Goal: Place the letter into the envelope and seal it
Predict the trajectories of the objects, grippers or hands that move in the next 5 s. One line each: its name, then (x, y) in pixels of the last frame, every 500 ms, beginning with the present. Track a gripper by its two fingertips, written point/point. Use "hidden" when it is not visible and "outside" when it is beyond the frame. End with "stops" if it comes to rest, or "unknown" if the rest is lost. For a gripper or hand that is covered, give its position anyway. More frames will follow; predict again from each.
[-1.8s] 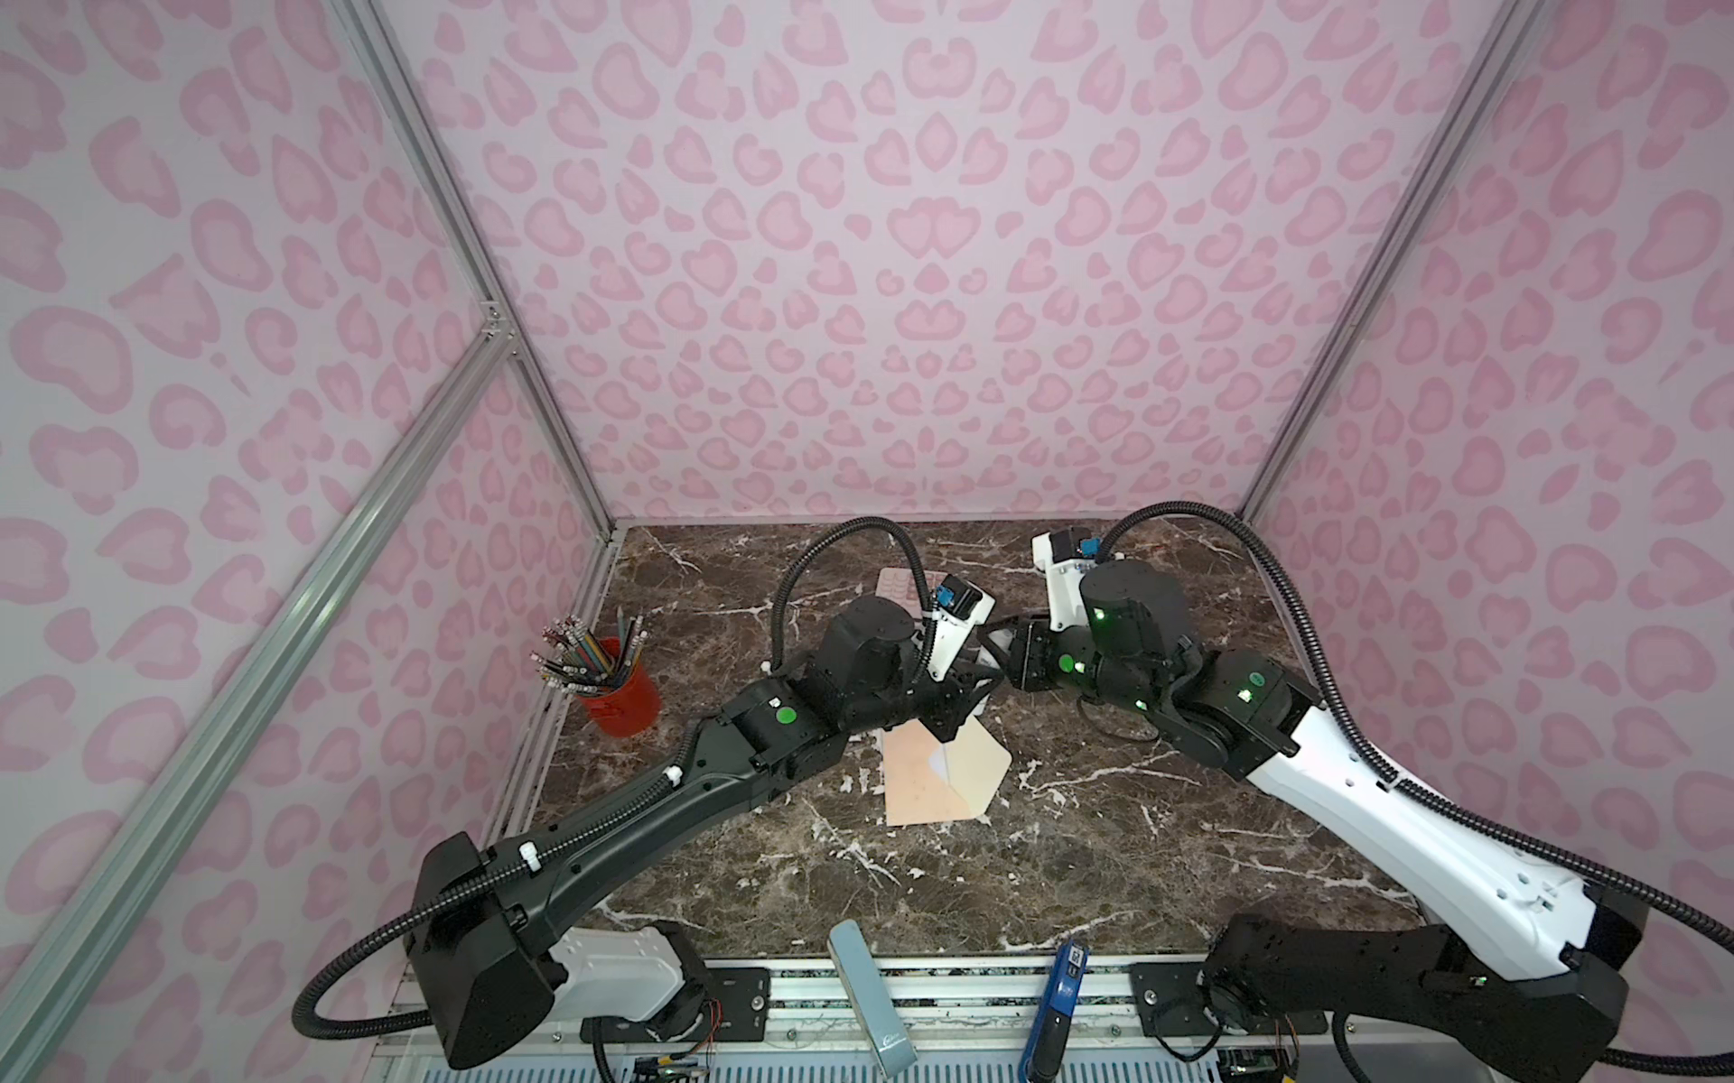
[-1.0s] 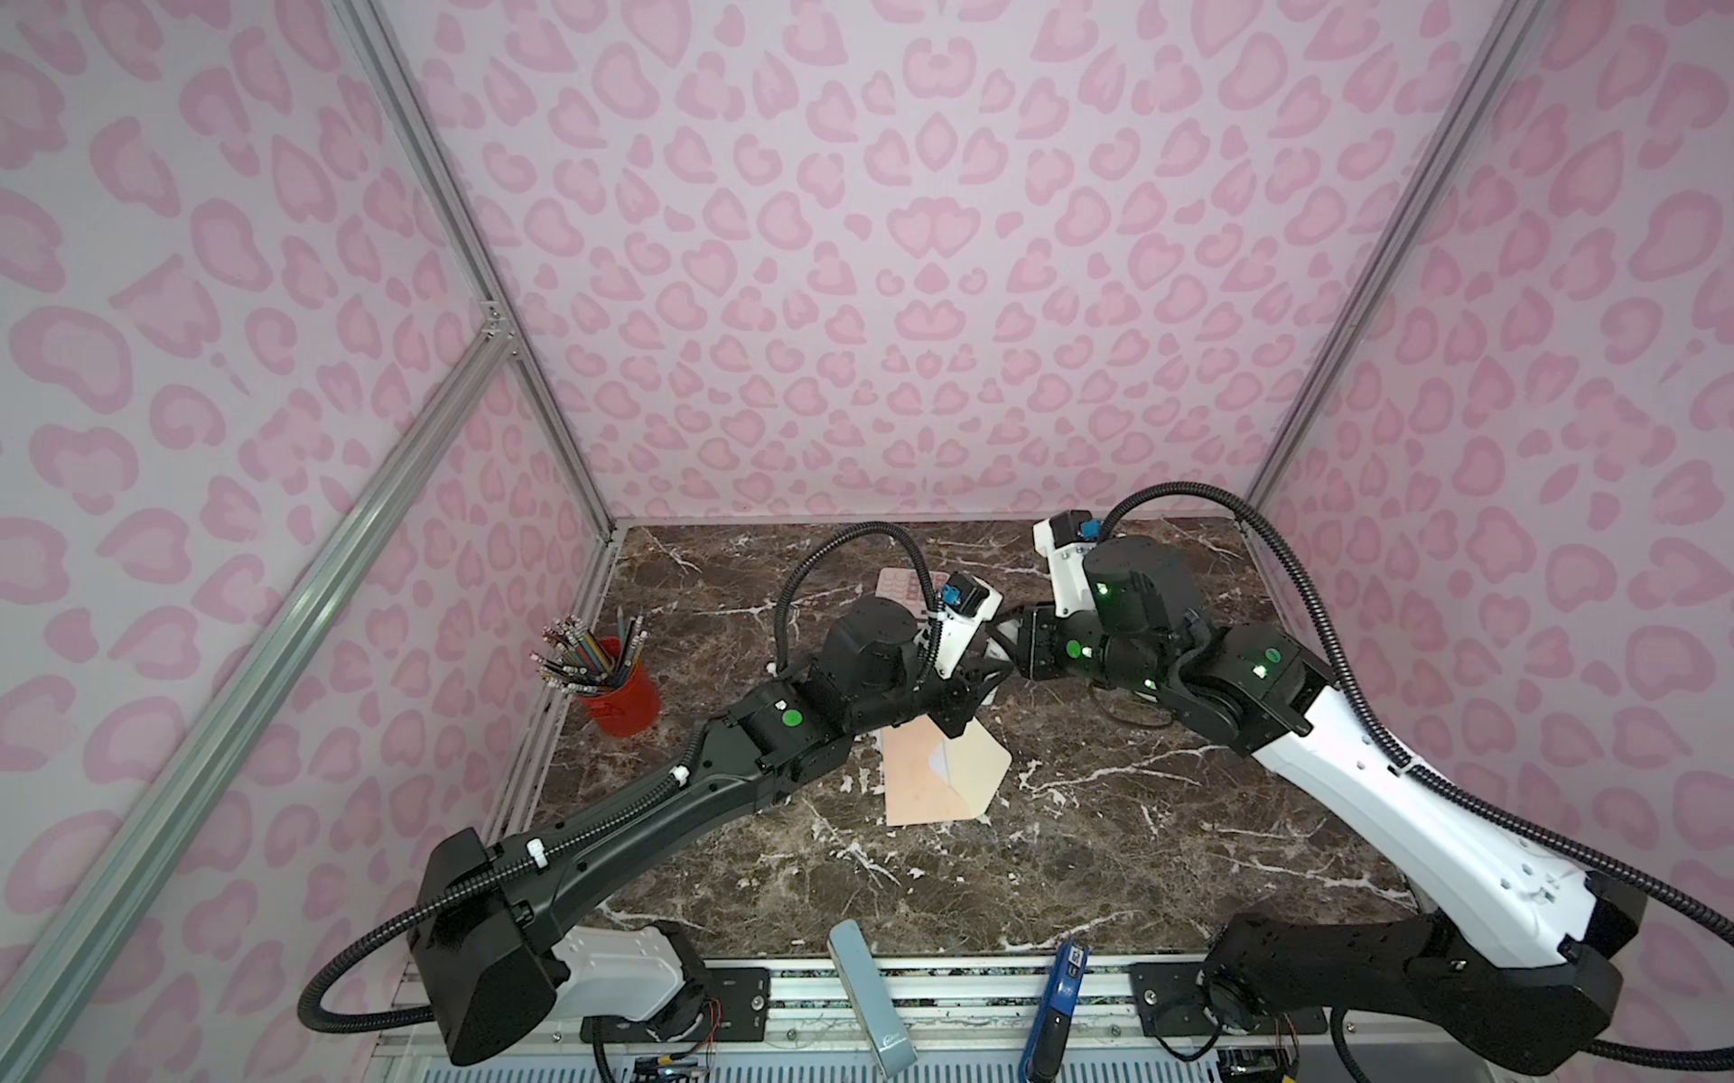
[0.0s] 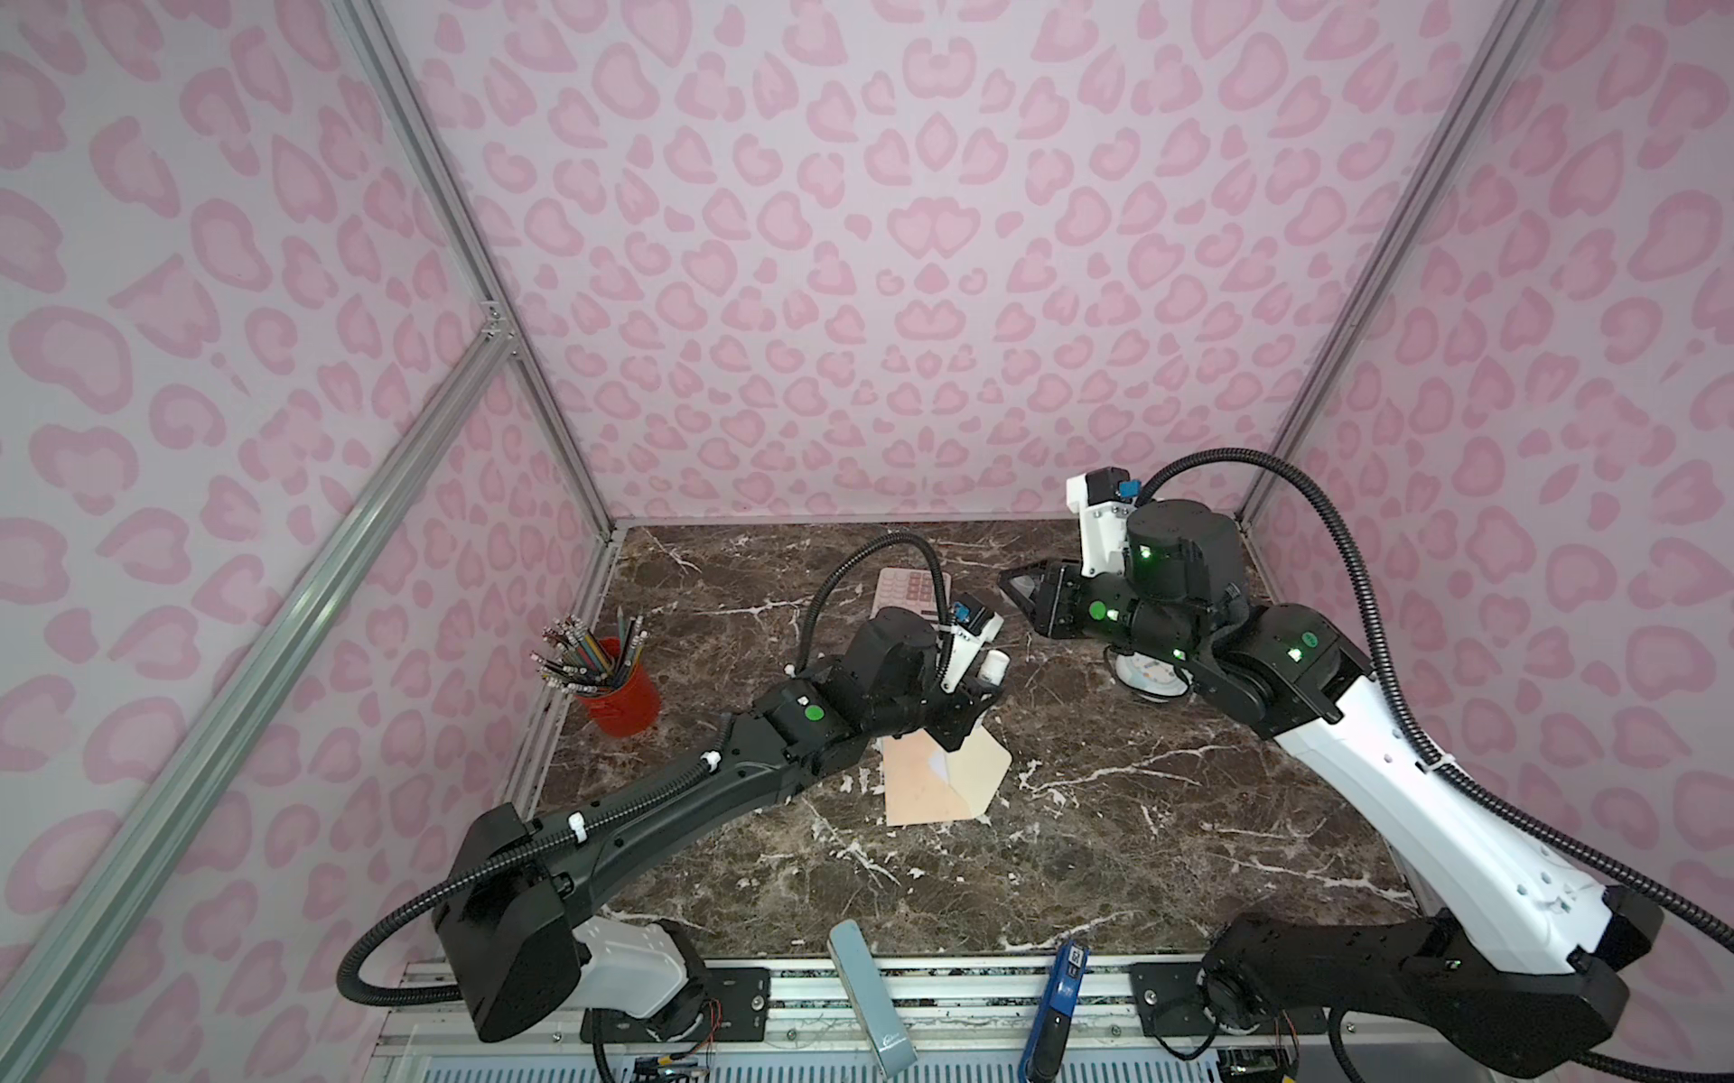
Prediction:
white glue stick: (986, 680) (967, 666) (948, 683) (932, 696) (932, 696) (933, 697) (933, 697) (928, 687) (929, 678) (928, 664) (927, 653)
translucent glue cap: (1013, 582) (1070, 615) hidden hidden hidden hidden (1059, 712) hidden (1059, 712) stops
robot's left gripper: (986, 680)/(1001, 693) (968, 663)/(983, 677) (944, 686)/(960, 700) (932, 692)/(948, 706) (931, 695)/(947, 709) (932, 695)/(948, 709) (932, 695)/(949, 708) (926, 685)/(943, 698) (927, 666)/(944, 677) (931, 654)/(950, 661) (922, 642)/(941, 646)
robot's right gripper: (1002, 576)/(1015, 577) (1063, 612)/(1077, 614) (1044, 668)/(1058, 669) (1044, 691)/(1057, 693) (1053, 699)/(1067, 702) (1051, 699)/(1072, 703) (1042, 677)/(1079, 684) (1028, 659)/(1068, 658) (990, 755)/(1016, 732) (953, 760)/(992, 731) (936, 706)/(971, 684)

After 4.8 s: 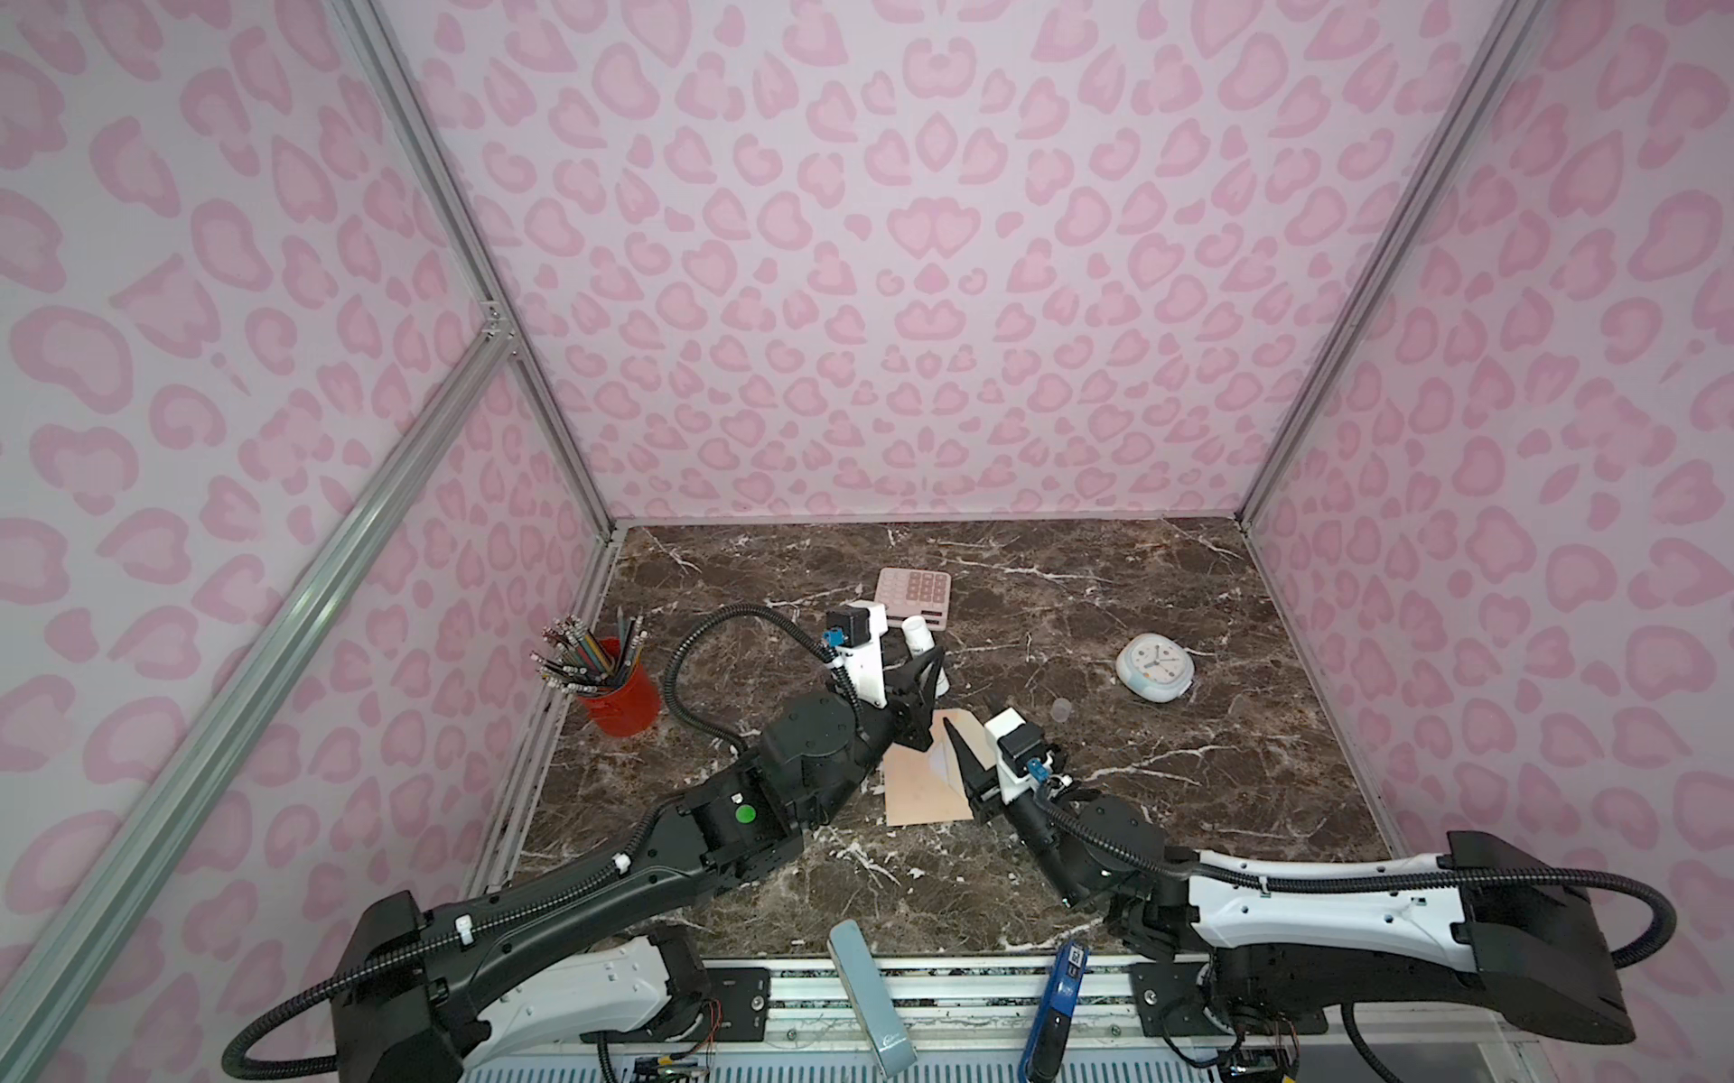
white glue stick: (927, 655) (927, 653) (929, 655) (928, 661) (928, 665) (929, 673) (928, 684) (922, 691) (896, 680) (886, 666) (895, 655)
robot's left gripper: (922, 645)/(942, 649) (926, 642)/(945, 646) (927, 647)/(946, 650) (926, 652)/(945, 656) (928, 656)/(946, 660) (928, 656)/(947, 660) (931, 655)/(949, 662) (938, 700)/(950, 717) (903, 690)/(916, 704) (886, 656)/(904, 662) (895, 643)/(914, 647)
robot's right gripper: (947, 718)/(983, 696) (923, 705)/(958, 682) (922, 695)/(951, 676) (923, 691)/(944, 678) (916, 695)/(945, 676) (924, 690)/(941, 680) (918, 693)/(934, 681) (911, 743)/(920, 727) (913, 778)/(943, 724) (891, 740)/(931, 700) (887, 702)/(921, 677)

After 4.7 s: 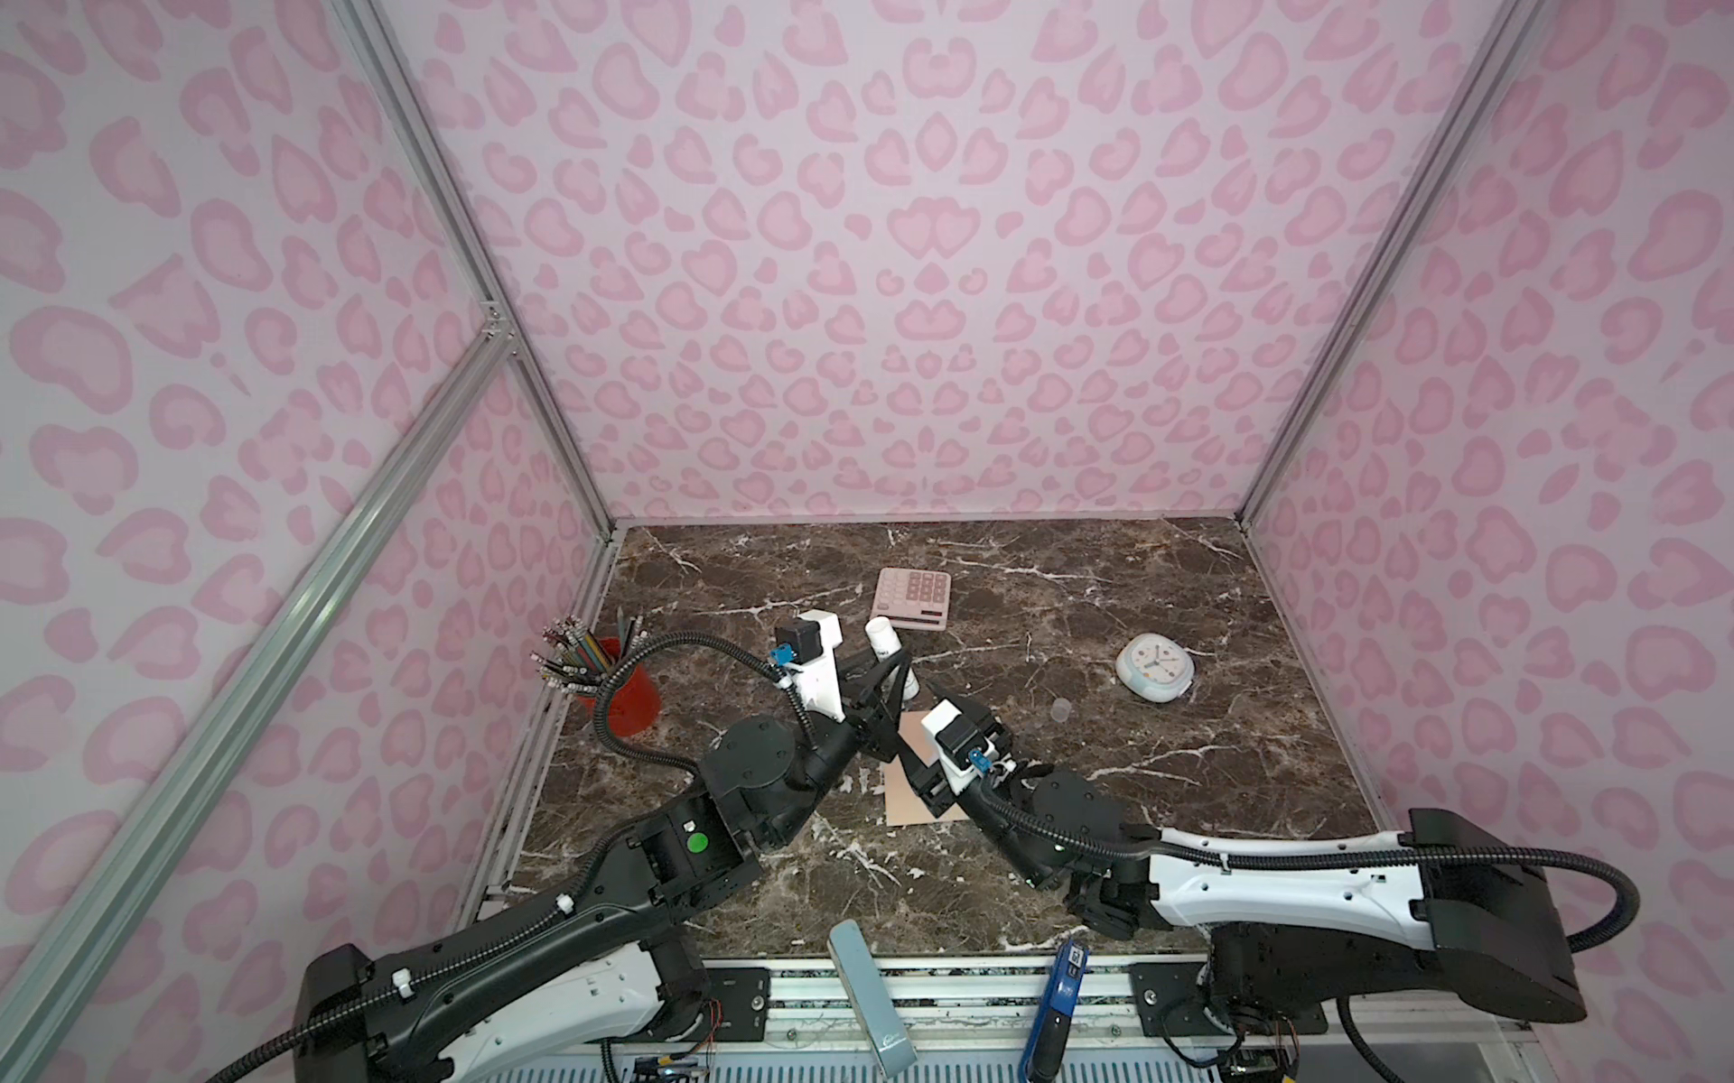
white glue stick: (891, 658) (897, 653) (899, 653) (900, 653) (902, 657) (904, 714) (916, 759) (880, 690) (883, 655) (898, 640) (902, 642)
robot's left gripper: (890, 645)/(908, 650) (896, 642)/(914, 647) (900, 642)/(919, 647) (898, 642)/(917, 646) (903, 645)/(921, 651) (915, 697)/(926, 714) (930, 757)/(935, 780) (873, 675)/(889, 685) (892, 627)/(911, 630) stops
robot's right gripper: (885, 718)/(925, 684) (892, 695)/(922, 674) (894, 686)/(920, 669) (898, 683)/(917, 670) (901, 687)/(917, 675) (899, 744)/(909, 726) (911, 808)/(913, 786) (936, 778)/(964, 732) (905, 711)/(949, 675) (899, 679)/(934, 656) (899, 673)/(928, 655)

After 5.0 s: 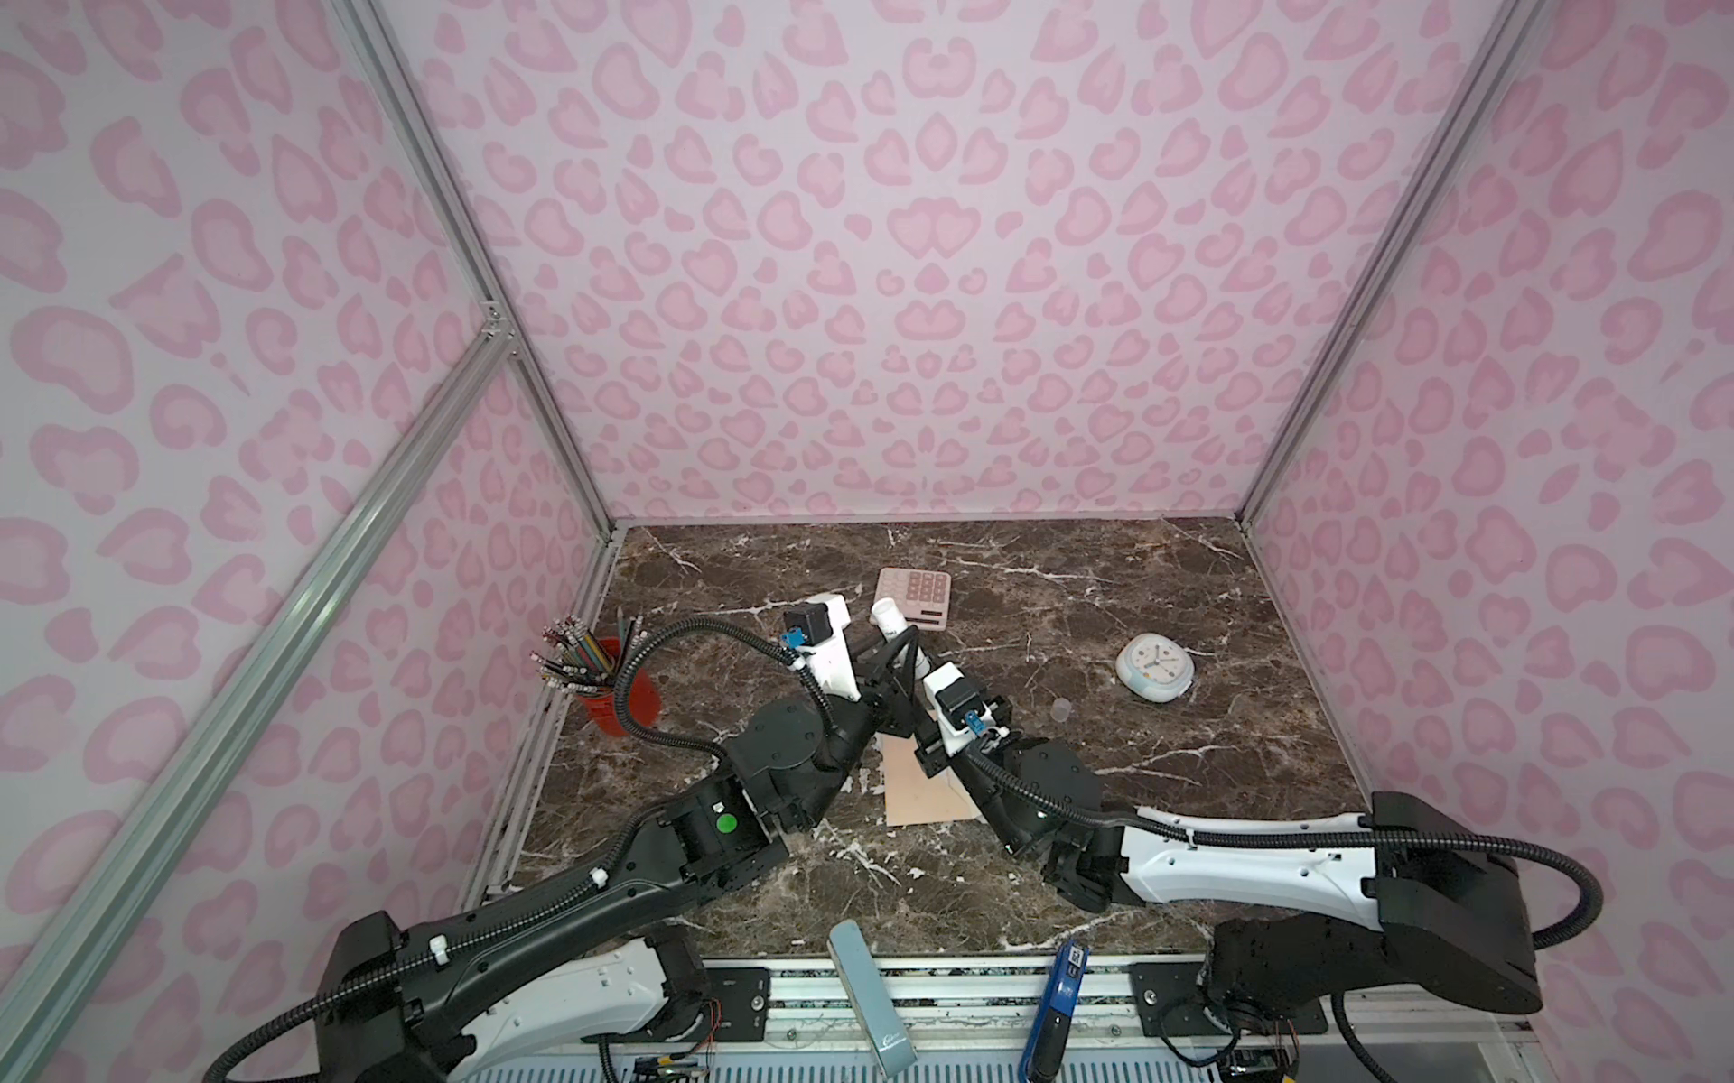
white glue stick: (902, 642) (905, 640) (910, 648) (920, 694) (930, 745) (921, 753) (881, 688) (862, 651) stops
robot's left gripper: (898, 628)/(917, 630) (902, 629)/(921, 631) (909, 629)/(927, 634) (928, 673)/(940, 688) (949, 746)/(953, 769) (939, 753)/(945, 775) (860, 654)/(877, 659) (858, 632)/(877, 631) stops
robot's right gripper: (899, 673)/(928, 655) (904, 667)/(923, 656) (907, 669)/(923, 657) (916, 712)/(927, 696) (914, 794)/(914, 775) (930, 793)/(932, 753) (918, 766)/(947, 719) (879, 707)/(924, 670) (872, 681)/(906, 656) (864, 678)/(895, 655) (869, 670)/(888, 656)

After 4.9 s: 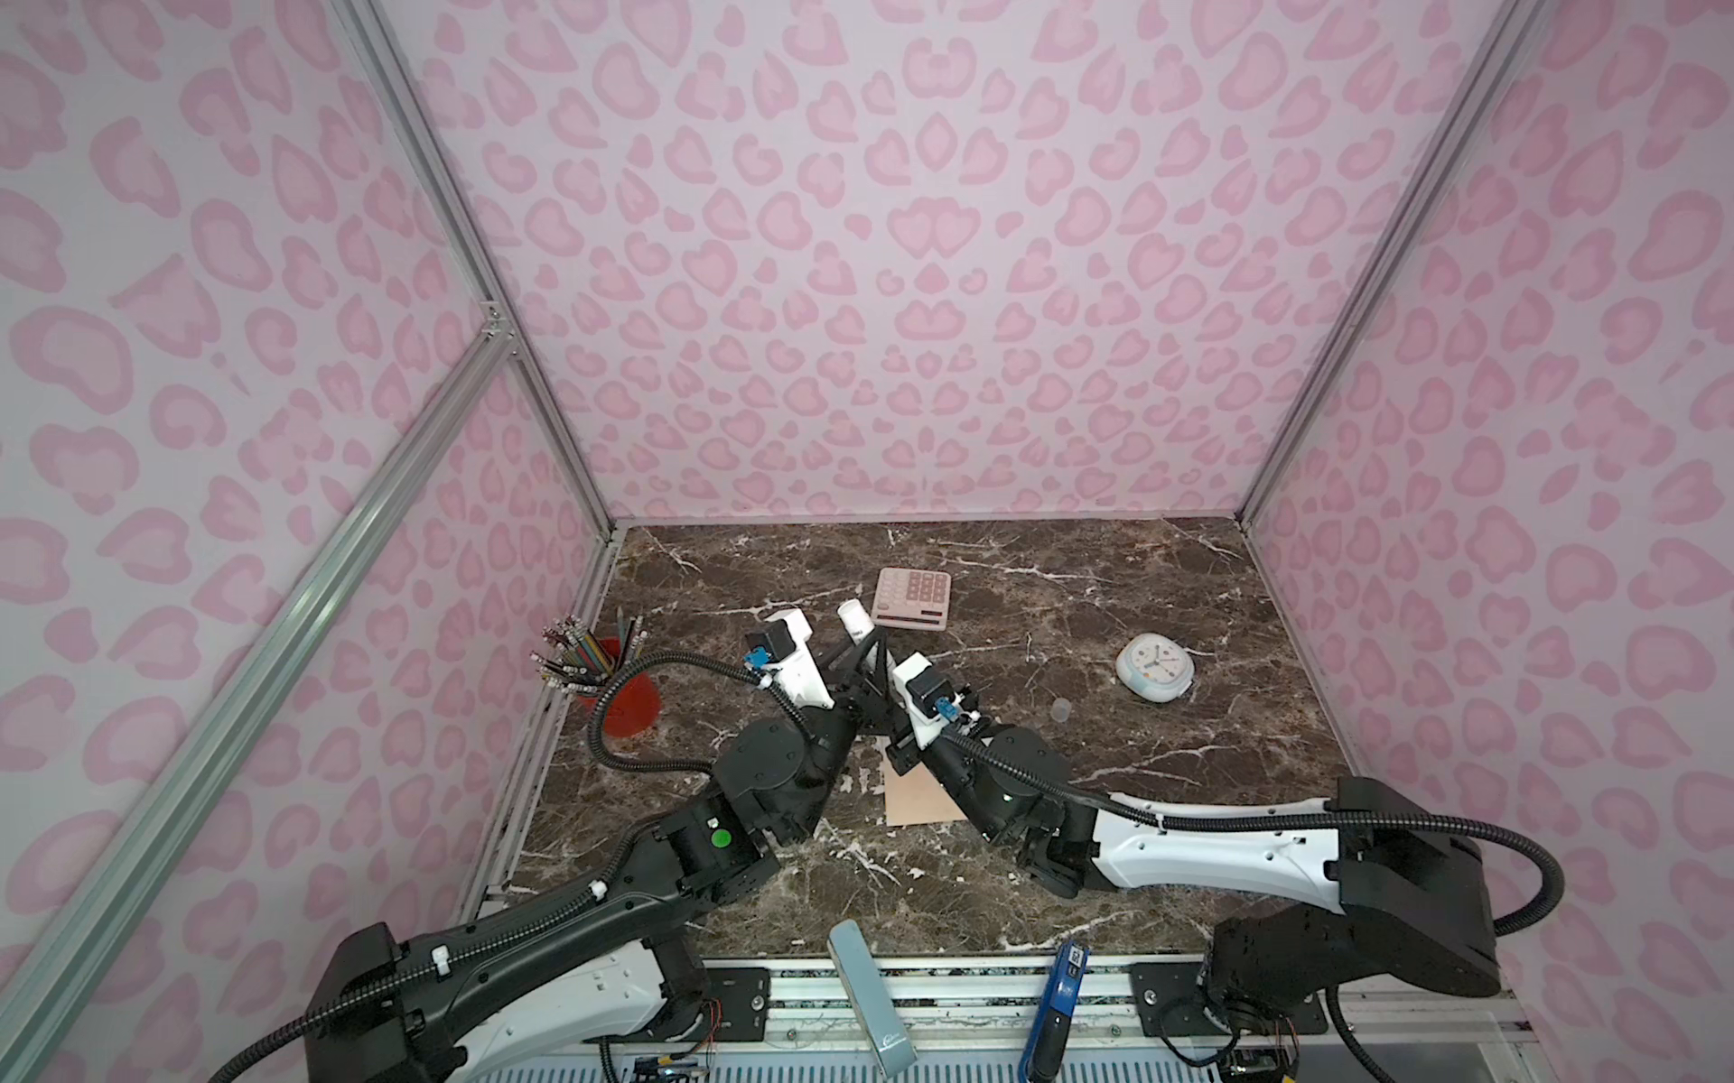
white glue stick: (867, 639) (869, 639) (887, 671) (908, 708) (927, 742) (925, 742) (924, 742) (922, 745) (918, 750) (917, 748) (890, 719)
robot's left gripper: (866, 631)/(884, 630) (870, 631)/(887, 631) (890, 656)/(904, 665) (916, 718)/(922, 737) (942, 745)/(946, 765) (943, 748)/(948, 770) (941, 751)/(949, 784) (942, 747)/(952, 781) (933, 739)/(943, 769) (935, 743)/(940, 755) (900, 708)/(910, 721)
robot's right gripper: (868, 671)/(889, 655) (873, 668)/(889, 657) (882, 694)/(895, 679) (906, 758)/(909, 739) (904, 791)/(902, 774) (909, 796)/(908, 779) (912, 788)/(912, 772) (905, 793)/(906, 776) (906, 796)/(907, 779) (907, 801)/(908, 784) (921, 809)/(930, 761)

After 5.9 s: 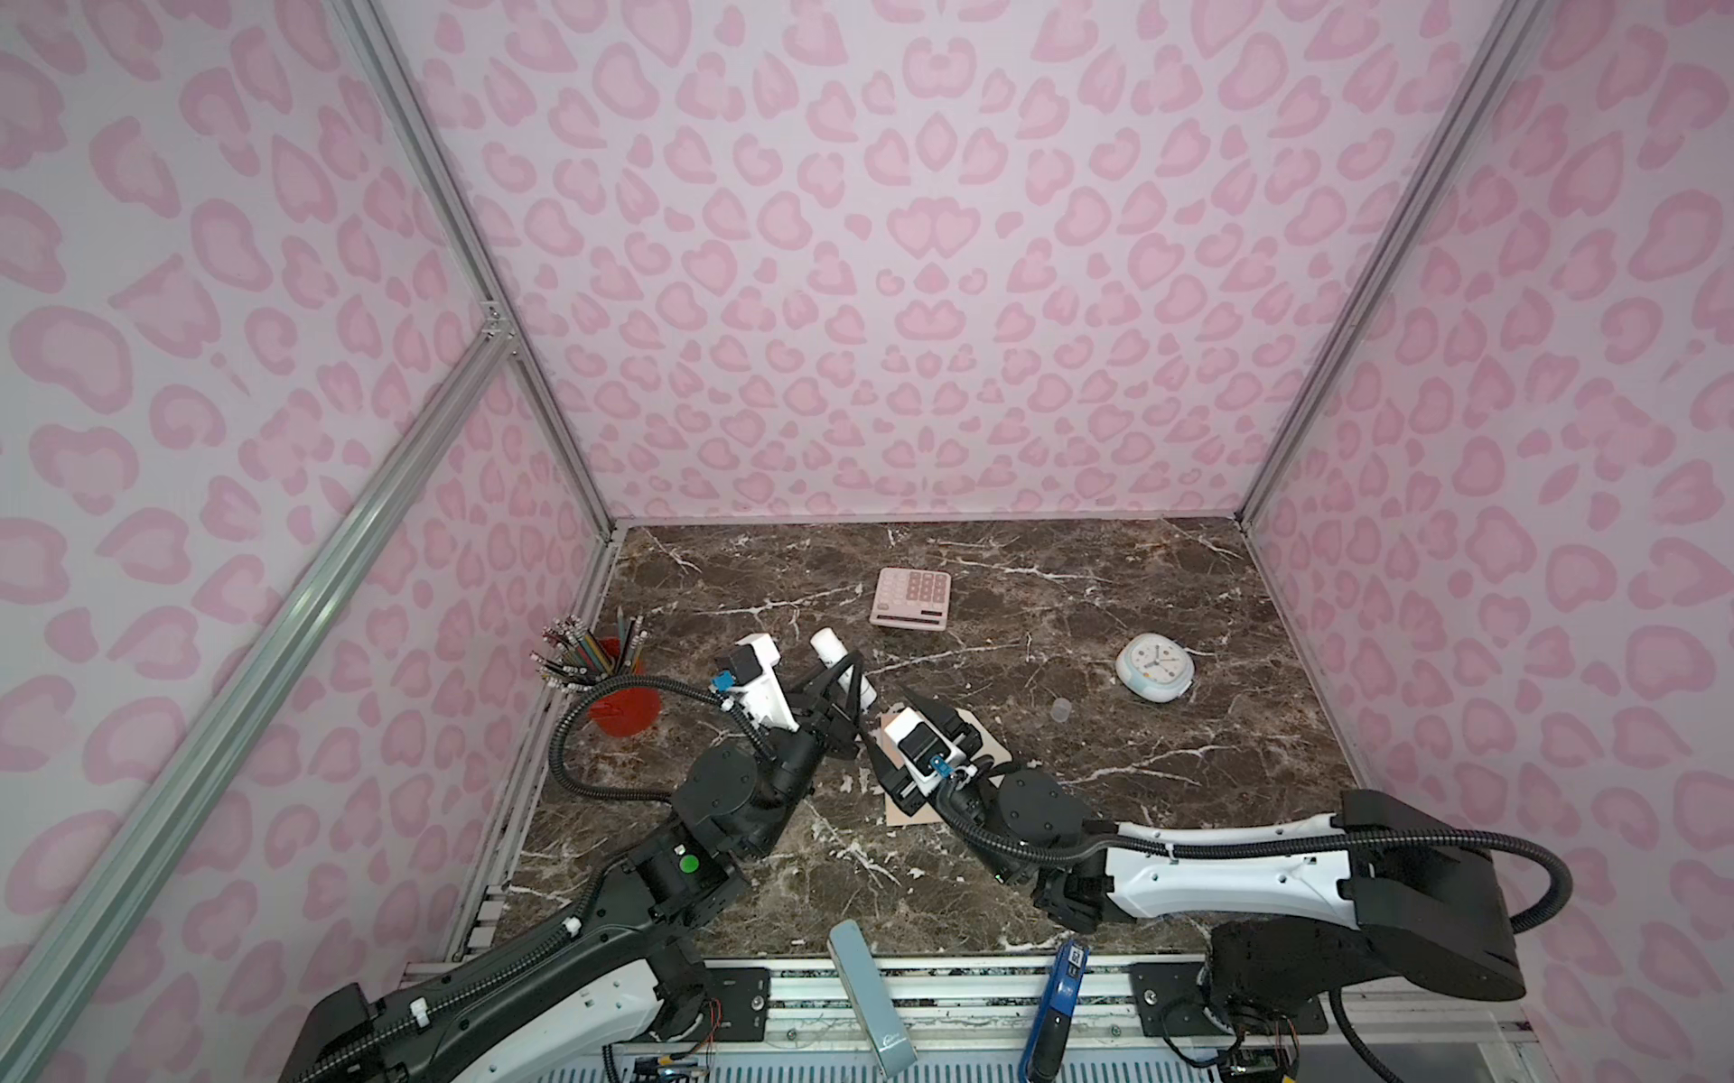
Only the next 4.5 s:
white glue stick: (843, 669) (845, 666) (848, 666) (854, 668) (863, 671) (895, 708) (911, 746) (907, 746) (882, 696) (889, 696)
robot's left gripper: (845, 653)/(859, 653) (846, 649)/(860, 649) (849, 650)/(863, 650) (852, 650)/(865, 650) (867, 655)/(879, 657) (908, 695)/(917, 707) (929, 742)/(933, 758) (926, 743)/(932, 756) (888, 683)/(895, 683) (902, 688)/(908, 685)
robot's right gripper: (858, 721)/(896, 686) (858, 703)/(886, 680) (854, 700)/(876, 681) (857, 693)/(872, 680) (867, 698)/(881, 685) (900, 738)/(907, 722) (922, 787)/(923, 772) (923, 814)/(930, 764) (914, 793)/(953, 733) (892, 746)/(935, 694)

